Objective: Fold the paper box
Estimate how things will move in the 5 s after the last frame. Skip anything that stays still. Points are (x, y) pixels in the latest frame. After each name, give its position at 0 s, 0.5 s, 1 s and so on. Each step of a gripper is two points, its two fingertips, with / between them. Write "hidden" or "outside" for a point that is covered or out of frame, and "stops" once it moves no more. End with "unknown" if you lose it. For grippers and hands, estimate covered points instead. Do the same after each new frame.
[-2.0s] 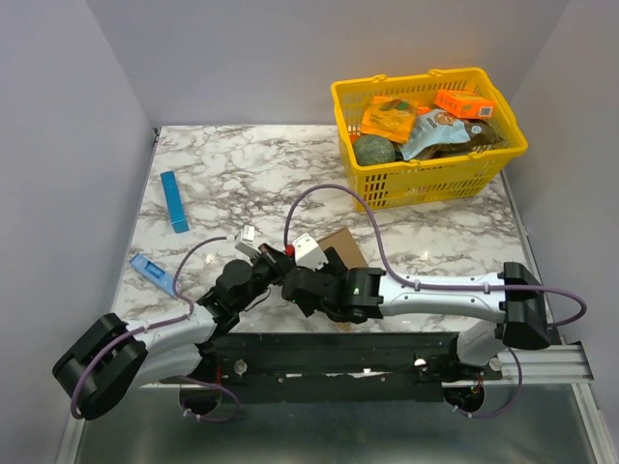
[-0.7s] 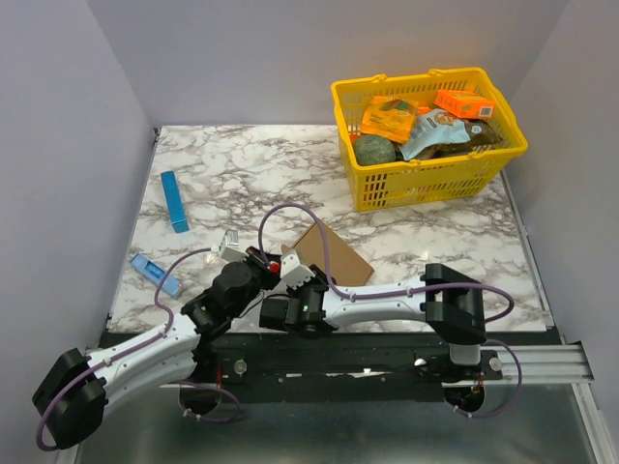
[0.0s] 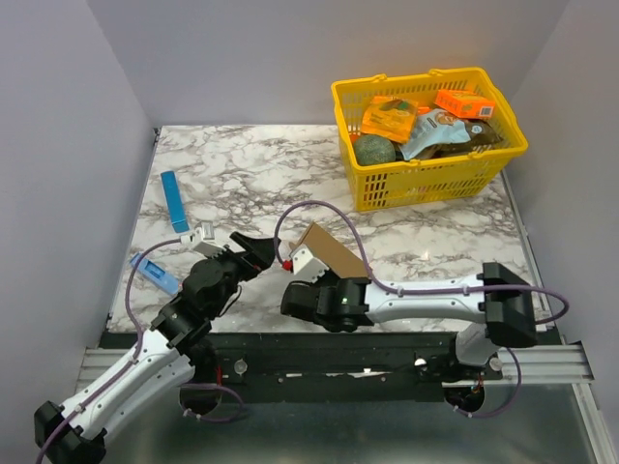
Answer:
brown cardboard box: (327, 263) (317, 271) (324, 283) (327, 289) (326, 293) (326, 294) (326, 294) (326, 294) (326, 294) (325, 293) (329, 284)
robot's left gripper: (259, 249)/(278, 239) (248, 236)/(275, 236) (269, 236)/(292, 245) (286, 242)/(301, 254) (285, 242)/(302, 256) (289, 247)/(298, 254) (283, 243)/(300, 255) (289, 248)/(303, 260) (292, 253)/(298, 258) (294, 254)/(294, 254) (292, 252)/(292, 252)
robot's right gripper: (334, 280)/(337, 277) (329, 270)/(330, 270) (336, 274)/(336, 274) (335, 276)/(335, 276) (334, 278)/(334, 278) (334, 278)/(334, 278) (334, 279)/(334, 279) (334, 279)/(334, 279) (335, 277)/(335, 277) (336, 276)/(336, 276) (333, 275)/(349, 250)

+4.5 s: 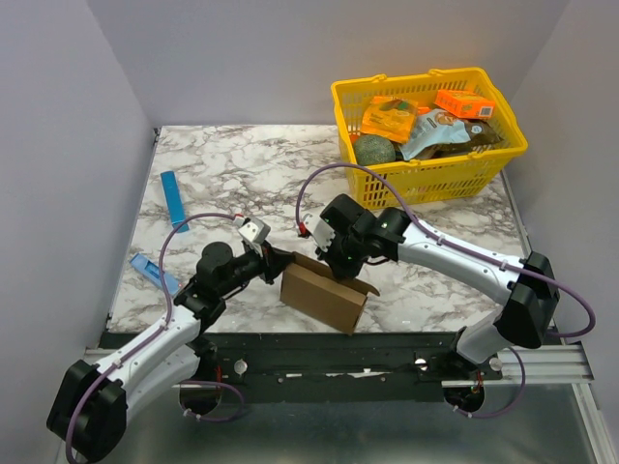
brown cardboard box: (325, 293) (329, 284) (333, 275) (336, 273) (338, 276) (338, 276) (341, 277) stops
robot's left gripper: (294, 254)/(294, 254) (292, 252)/(292, 252) (293, 253)/(293, 253) (294, 254)/(294, 254) (295, 256)/(295, 256) (296, 257)/(296, 257) (304, 264)/(304, 264) stops
robot's right gripper: (336, 276)/(336, 276) (333, 275)/(349, 251) (329, 283)/(345, 254) (339, 276)/(351, 253) (330, 303)/(335, 292) (330, 311)/(335, 301) (331, 292)/(338, 283) (331, 286)/(341, 274) (343, 254)/(367, 233) (378, 234)/(392, 224) (377, 238)/(388, 229)

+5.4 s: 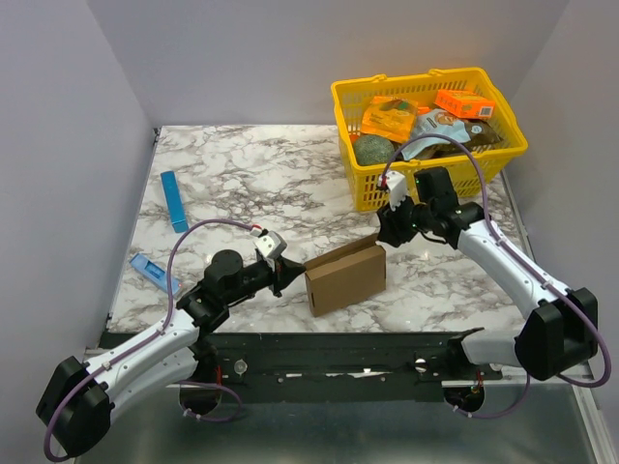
brown cardboard box: (345, 276) (345, 276) (345, 276) (345, 276) (344, 271) (341, 268) (344, 260) (348, 254) (353, 263) (357, 272) (356, 272)
robot's left gripper: (306, 267)/(306, 267) (306, 267)/(306, 267) (306, 268)/(306, 268) (307, 267)/(307, 267) (306, 259)/(306, 259) (301, 250)/(301, 250) (304, 236)/(304, 236) (311, 233)/(311, 233) (323, 245)/(323, 245) stops
robot's right gripper: (378, 238)/(387, 228) (376, 238)/(381, 231) (375, 234)/(377, 232) (375, 233)/(375, 233) (380, 233)/(380, 233) (379, 235)/(379, 235) (382, 224)/(382, 224) (374, 228)/(375, 228) (345, 247)/(359, 225) (346, 252)/(352, 238) (348, 247)/(348, 247)

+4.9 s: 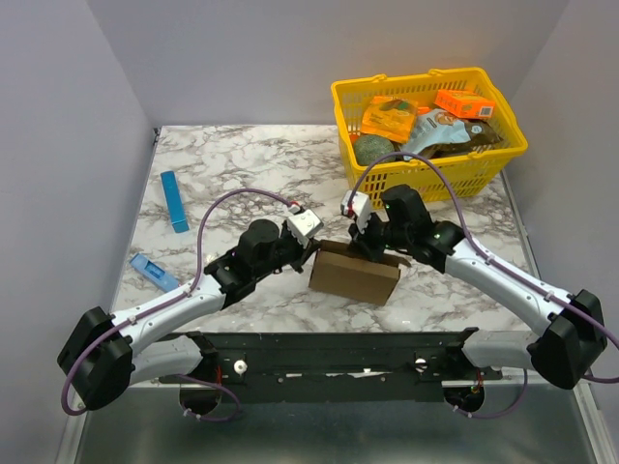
robot's left gripper: (322, 244)/(322, 244) (307, 227)/(325, 245) (312, 216)/(321, 227) (316, 227)/(324, 237) (320, 232)/(324, 237) (326, 236)/(326, 237) (325, 235)/(325, 235) (327, 235)/(327, 235) stops

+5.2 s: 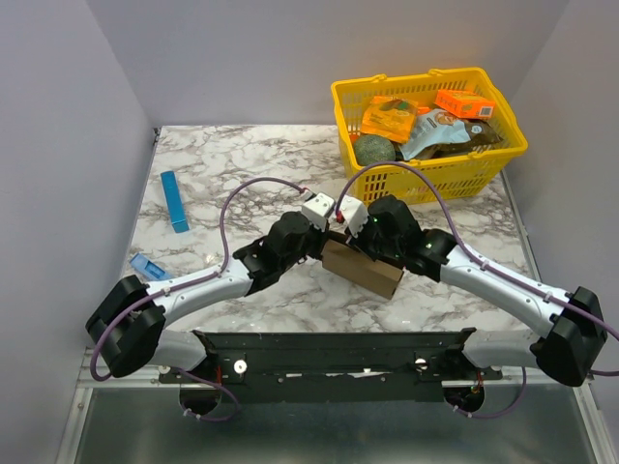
robot's right gripper: (357, 239)/(357, 239) (357, 240)/(358, 239) (356, 240)/(369, 224) (386, 250)/(412, 240) (407, 263)/(422, 260) (418, 260)/(421, 259) (412, 264)/(412, 264) (405, 271)/(405, 271) (403, 271)/(403, 271) stops

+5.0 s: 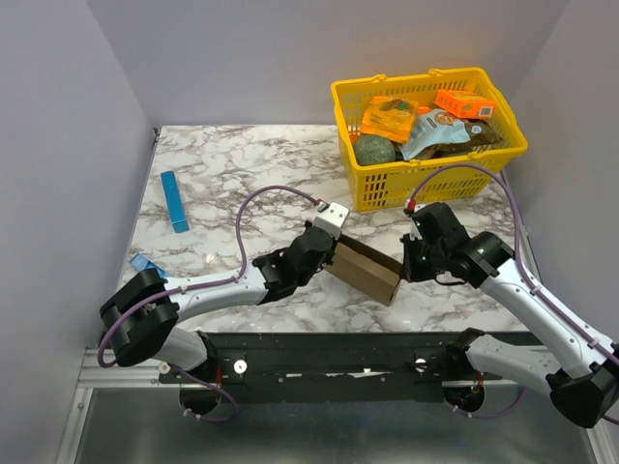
brown cardboard box: (365, 269) (366, 270) (366, 271) (367, 272) (368, 274) (368, 275) (366, 278) (355, 290) (320, 328) (318, 326) (318, 320)
robot's left gripper: (332, 238)/(332, 238) (332, 238)/(332, 238) (334, 239)/(334, 239) (334, 239)/(334, 239) (336, 239)/(336, 239) (337, 239)/(337, 239) (340, 239)/(340, 239) (342, 240)/(342, 240) (317, 276)/(317, 276) (312, 269)/(312, 269) (301, 270)/(301, 270)
robot's right gripper: (400, 275)/(400, 275) (400, 273)/(400, 273) (400, 279)/(400, 279) (399, 281)/(399, 281) (399, 282)/(399, 282) (400, 283)/(400, 283) (398, 288)/(398, 288) (395, 294)/(395, 294) (383, 289)/(386, 288) (356, 314)/(377, 308) (338, 303)/(355, 289)

